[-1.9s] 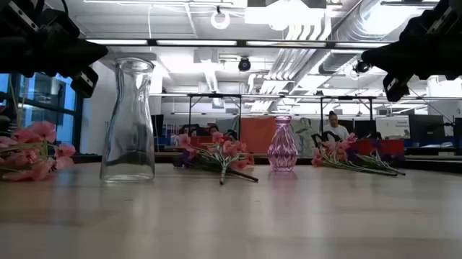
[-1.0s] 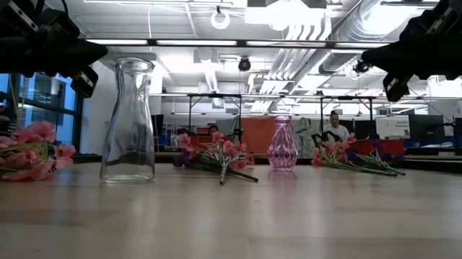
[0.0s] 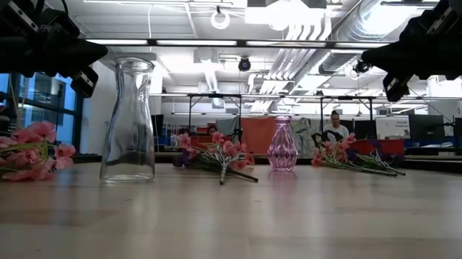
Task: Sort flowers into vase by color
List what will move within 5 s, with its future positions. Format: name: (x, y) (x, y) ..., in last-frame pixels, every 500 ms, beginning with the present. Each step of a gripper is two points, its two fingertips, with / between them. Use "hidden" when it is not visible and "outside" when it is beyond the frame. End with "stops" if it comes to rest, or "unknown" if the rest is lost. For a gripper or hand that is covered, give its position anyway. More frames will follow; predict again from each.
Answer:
pink flower bunch: (346, 155) (346, 155) (346, 155) (346, 155) (346, 155) (346, 155) (346, 155) (331, 143) (311, 127) (286, 39) (284, 24)
robot's right gripper: (363, 58)/(363, 58) (363, 58)/(363, 58) (363, 58)/(363, 58) (362, 57)/(362, 57) (357, 17)/(357, 17) (349, 93)/(353, 95) (341, 151)/(363, 154) (343, 174)/(362, 173) (334, 158)/(335, 158) (283, 52)/(283, 52) (277, 35)/(277, 35)

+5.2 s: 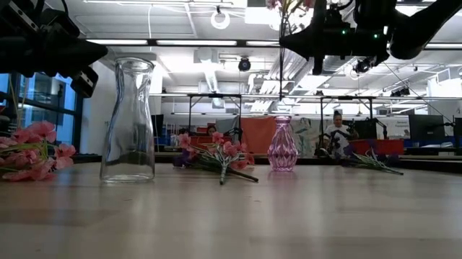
pink flower bunch: (286, 29) (286, 36) (287, 41) (287, 43) (286, 43) (286, 48) (286, 59) (284, 63) (280, 58) (277, 58) (264, 68)
robot's right gripper: (279, 41)/(279, 41) (278, 48)/(278, 48) (278, 50)/(278, 50) (278, 55)/(278, 55) (279, 56)/(279, 56) (276, 58)/(276, 59) (275, 66)/(279, 75) (278, 67)/(281, 78) (292, 62)/(293, 73) (353, 52)/(348, 66) (401, 26)/(395, 58)

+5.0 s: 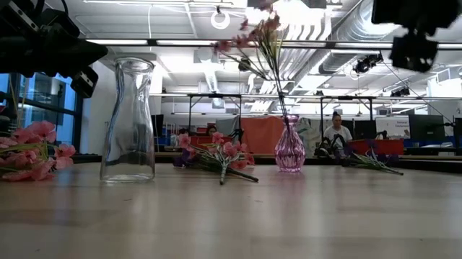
pink flower bunch: (264, 68) (258, 60) (254, 65) stops
pink flower bunch: (218, 154) (218, 154) (218, 154) (218, 154) (218, 154) (220, 155) (193, 145) (163, 56) hidden hidden hidden
purple flower bunch: (209, 164) (209, 164) (209, 164) (209, 164) (210, 164) (211, 164) (195, 164) (183, 165) stops
robot's right gripper: (401, 26)/(395, 58) (359, 26)/(357, 70) (210, 115)/(236, 135) (209, 148)/(235, 160) (204, 152)/(230, 164) (205, 161)/(230, 173) (215, 171)/(217, 171) (191, 83)/(191, 83) outside outside (315, 3)/(315, 3)

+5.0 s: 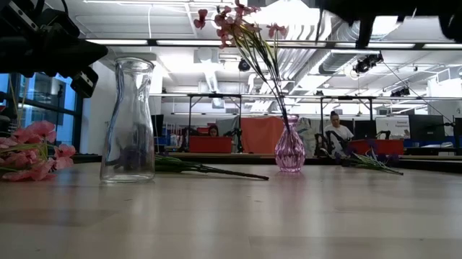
small pink glass vase: (289, 145) (289, 145) (289, 145) (289, 145) (289, 145) (285, 146) (268, 152) (258, 155) stops
pink flower bunch: (254, 65) (254, 65) (254, 65) (254, 65) (252, 66) (241, 77) (205, 122) (184, 150) stops
pink flower bunch: hidden (296, 43) (287, 49) (278, 53) (271, 59) (249, 79) (206, 122) (181, 147) stops
robot's left gripper: (107, 53)/(107, 53) (107, 53)/(107, 53) (107, 53)/(107, 53) (107, 53)/(107, 53) (107, 53)/(107, 53) (107, 53)/(107, 53) (107, 53)/(107, 53) (109, 53)/(109, 53) (107, 29)/(107, 29) (158, 54)/(158, 54) (193, 96)/(196, 93)
robot's right gripper: (315, 3)/(315, 3) (297, 64)/(297, 64) (286, 75)/(286, 75) (282, 82)/(282, 82) (279, 82)/(281, 85) (278, 76)/(286, 84) (292, 73)/(298, 81) (289, 60)/(293, 73) (282, 17)/(284, 34) (251, 73)/(258, 82) (249, 109)/(253, 115)

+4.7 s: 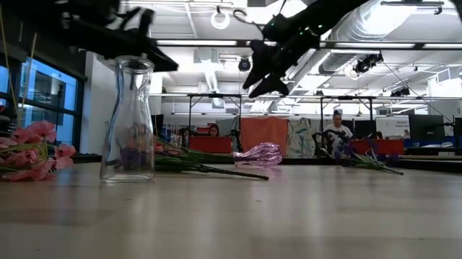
robot's left gripper: (179, 70)/(180, 69) (202, 111)/(205, 110) (194, 134)/(194, 137) (181, 125)/(183, 123) (172, 83)/(174, 79) (163, 61)/(166, 56) (168, 80)/(172, 75) (175, 137)/(174, 141) (194, 158)/(194, 158) (216, 160)/(216, 160) (213, 146)/(213, 146)
robot's right gripper: (244, 88)/(249, 96) (251, 115)/(256, 122) (239, 138)/(244, 142) (242, 161)/(246, 162) (237, 161)/(240, 161) (243, 162)/(245, 162) (248, 163)/(250, 163) (247, 163)/(248, 163) (246, 163)/(247, 163) (242, 162)/(243, 163) (240, 152)/(241, 153)

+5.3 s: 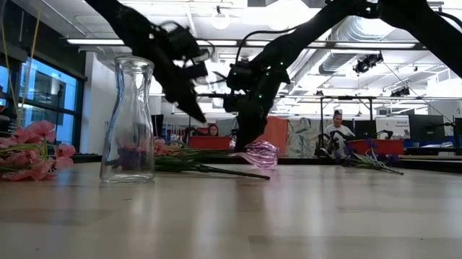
small pink glass vase: (256, 153) (259, 147) (261, 136) (263, 125) (263, 72) (264, 35) (262, 27) (262, 28) (268, 39) (284, 56) (294, 91)
pink flower bunch: (184, 149) (183, 145) (197, 122) (210, 99) (232, 39) hidden hidden hidden (253, 2) (262, 8) (254, 37)
pink flower bunch: (180, 148) (179, 145) (193, 119) (206, 92) (230, 33) hidden hidden hidden (254, 2) (263, 8) (254, 38)
robot's left gripper: (203, 121)/(203, 121) (186, 83)/(186, 83) (193, 63)/(193, 63) (193, 32)/(193, 32) outside (187, 18)/(187, 18) (191, 31)/(191, 31) (190, 39)/(190, 39) (191, 26)/(191, 26) (200, 25)/(200, 25) (228, 59)/(228, 59)
robot's right gripper: (237, 150)/(238, 151) (240, 141)/(242, 143) (256, 137)/(258, 141) (247, 109)/(248, 113) (257, 54)/(258, 59) (270, 5)/(270, 9) (255, 14)/(256, 17) (256, 21)/(257, 24) (255, 9)/(255, 12) (273, 37)/(274, 41) (285, 77)/(285, 79)

